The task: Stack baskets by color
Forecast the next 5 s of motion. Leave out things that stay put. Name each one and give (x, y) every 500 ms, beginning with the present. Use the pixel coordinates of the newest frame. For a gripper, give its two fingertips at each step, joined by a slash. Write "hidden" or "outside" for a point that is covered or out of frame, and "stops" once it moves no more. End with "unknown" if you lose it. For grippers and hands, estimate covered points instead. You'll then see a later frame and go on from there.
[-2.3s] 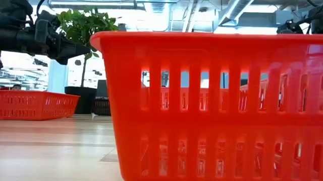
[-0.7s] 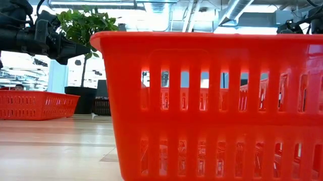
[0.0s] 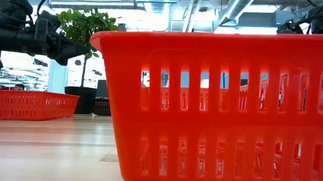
shallow red basket: (34, 105) (34, 105) (34, 105) (34, 105) (34, 105) (34, 105) (34, 105) (34, 105) (34, 105) (43, 95) (53, 83)
robot's left gripper: (91, 51)/(91, 51) (91, 52)/(91, 52) (91, 49)/(91, 49) (91, 32)/(91, 32) (110, 28)/(110, 28) (125, 34)/(125, 33) (90, 63)/(88, 59) (74, 90)/(69, 90) (71, 107)/(65, 108) (67, 111)/(65, 111) (67, 106)/(67, 106)
robot's right gripper: (246, 58)/(246, 62) (246, 57)/(246, 61) (245, 55)/(245, 59) (247, 40)/(247, 47) (244, 25)/(241, 33) (230, 15)/(224, 25) (216, 38)/(211, 46) (215, 54)/(210, 61) stops

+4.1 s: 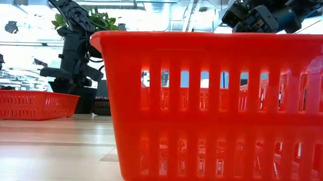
shallow red basket: (34, 105) (45, 93) (55, 81) (66, 68) (95, 54) (124, 40) (154, 26) (169, 48) (162, 57) (155, 65) (168, 49)
robot's left gripper: (69, 110)/(63, 110) (66, 111)/(66, 111) (69, 103)/(69, 103) (96, 75)/(96, 75) (130, 48)/(130, 48) (155, 23)/(155, 23) (179, 13)/(179, 13) (192, 36)/(192, 36) (183, 43)/(183, 43) (185, 60)/(185, 60) (196, 36)/(196, 36)
robot's right gripper: (214, 54)/(209, 60) (214, 54)/(209, 60) (214, 54)/(209, 60) (214, 54)/(209, 60) (214, 54)/(209, 60) (219, 51)/(214, 58) (233, 40)/(230, 46) (236, 33)/(233, 39) (237, 34)/(233, 40) stops

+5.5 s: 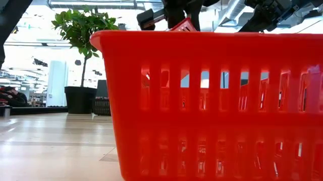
shallow red basket: (169, 54) (169, 55) (170, 66) hidden hidden hidden hidden hidden hidden hidden hidden
robot's left gripper: (198, 44)/(198, 44) (198, 45)/(198, 45) (200, 44)/(198, 45) (206, 36)/(195, 41) (163, 35)/(156, 35) (140, 4)/outside (125, 26)/(124, 25) (122, 80)/(120, 82) (116, 102)/(114, 104) (115, 105)/(114, 106) (117, 95)/(117, 96)
robot's right gripper: (235, 36)/(233, 41) (235, 36)/(233, 41) (235, 36)/(233, 41) (236, 36)/(233, 42) (233, 36)/(231, 42) (226, 44)/(222, 51) (247, 45)/(238, 55) (254, 56)/(245, 64) (255, 59)/(246, 66) (250, 61)/(242, 68) (248, 60)/(241, 67)

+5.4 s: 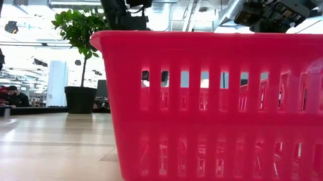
black basket: hidden hidden (169, 80) (169, 82) (170, 85) (171, 86) (171, 88) (170, 91) (170, 93) (172, 93) (172, 95)
robot's left gripper: (135, 68)/(135, 68) (151, 71)/(151, 71) (157, 84)/(157, 84) (158, 85)/(158, 85) (157, 91)/(157, 91) (155, 91)/(155, 91) (151, 91)/(151, 91) (150, 93)/(150, 93) (153, 95)/(153, 95) (158, 92)/(158, 92) (158, 92)/(158, 92)
robot's right gripper: (245, 58)/(238, 65) (241, 52)/(234, 59) (231, 54)/(228, 60) (224, 57)/(222, 62) (224, 58)/(222, 63) (225, 59)/(222, 63) (225, 60)/(222, 64) (226, 60)/(223, 64) (229, 63)/(227, 67) stops

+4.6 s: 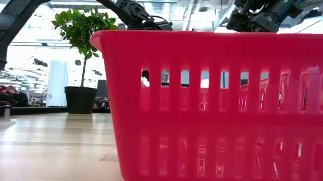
robot's left gripper: (158, 92)/(158, 92) (159, 92)/(158, 92) (166, 89)/(159, 92) (165, 89)/(157, 92) (161, 91)/(161, 91) (162, 90)/(162, 90) (166, 88)/(166, 88) (163, 91)/(163, 91) (150, 103)/(150, 103) (149, 101)/(149, 101) (152, 98)/(152, 98)
robot's right gripper: (230, 64)/(227, 67) (230, 64)/(227, 67) (230, 64)/(227, 67) (229, 63)/(226, 67) (229, 63)/(226, 67) (229, 63)/(226, 67) (229, 63)/(226, 66) (230, 64)/(226, 66) (228, 63)/(224, 66) (222, 62)/(221, 65) (222, 63)/(221, 66)

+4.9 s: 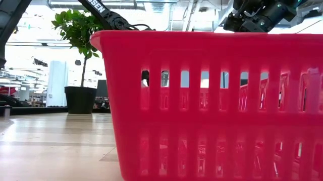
robot's left gripper: (152, 98)/(152, 98) (155, 96)/(151, 98) (160, 86)/(152, 91) (158, 54)/(153, 59) (138, 41)/(133, 41) (98, 48)/(87, 43) (37, 51)/(12, 43) outside outside outside outside
robot's right gripper: (222, 63)/(221, 66) (222, 63)/(221, 66) (223, 64)/(221, 66) (222, 63)/(221, 66) (220, 54)/(218, 59) (228, 28)/(222, 40) (235, 18)/(222, 36) outside outside outside/(273, 2) outside

